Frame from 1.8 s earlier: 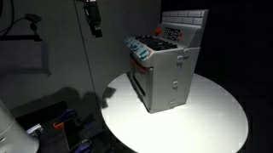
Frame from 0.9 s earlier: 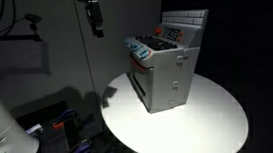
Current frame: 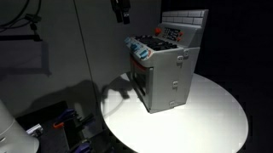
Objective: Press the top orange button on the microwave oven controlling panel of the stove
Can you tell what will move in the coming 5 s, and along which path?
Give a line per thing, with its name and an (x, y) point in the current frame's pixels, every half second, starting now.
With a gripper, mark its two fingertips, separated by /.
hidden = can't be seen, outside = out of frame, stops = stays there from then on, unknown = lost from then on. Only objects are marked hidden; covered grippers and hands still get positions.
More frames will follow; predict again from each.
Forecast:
gripper: (127, 24)/(120, 23) (143, 27)/(137, 25) (150, 30)/(144, 28) (150, 30)/(144, 28) (155, 28)/(149, 26) (168, 25)/(161, 23) (175, 32)/(170, 29) (179, 34)/(174, 31) (180, 35)/(175, 32) (183, 36)/(178, 33) (183, 36)/(178, 33)

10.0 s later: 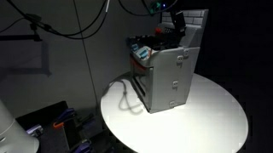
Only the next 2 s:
gripper: (183, 36)/(178, 32) (178, 35)/(174, 31) (167, 30)/(162, 27) (155, 23)/(149, 21) (137, 11)/(131, 10)

